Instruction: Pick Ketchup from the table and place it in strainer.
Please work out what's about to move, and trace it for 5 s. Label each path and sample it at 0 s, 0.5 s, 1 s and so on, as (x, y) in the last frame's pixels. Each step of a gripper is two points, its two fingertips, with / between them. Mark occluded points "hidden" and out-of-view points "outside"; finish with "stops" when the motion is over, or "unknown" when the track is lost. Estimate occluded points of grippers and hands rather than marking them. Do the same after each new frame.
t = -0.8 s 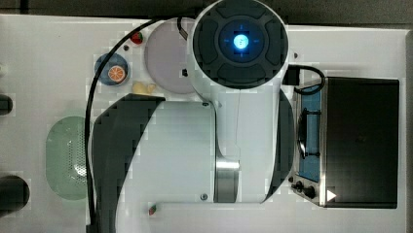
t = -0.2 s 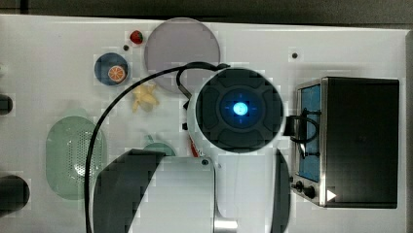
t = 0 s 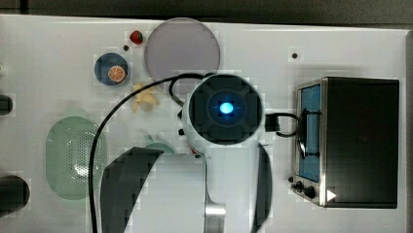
red ketchup bottle: (197, 135) hidden (197, 135) (197, 135) (201, 135) (201, 133) (201, 121) (176, 118) (114, 139) (94, 148) (83, 153)
gripper: (227, 152)/(195, 126) (218, 148)/(185, 142) (216, 139)/(186, 141) (214, 139)/(186, 142) (211, 147)/(187, 149) (210, 146)/(191, 148) (215, 140)/(192, 143) (188, 139)/(162, 143) (119, 157)/(94, 160) (82, 159)/(57, 159) (88, 169)/(60, 166)

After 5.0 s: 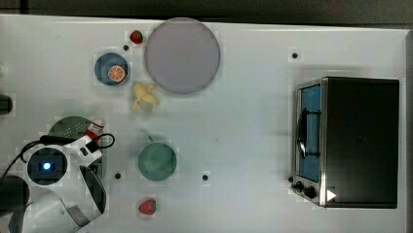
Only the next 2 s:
gripper: (89, 169)/(60, 165) (87, 154)/(54, 150) (113, 116)/(76, 101) (245, 116)/(217, 83) (296, 126)/(270, 88)

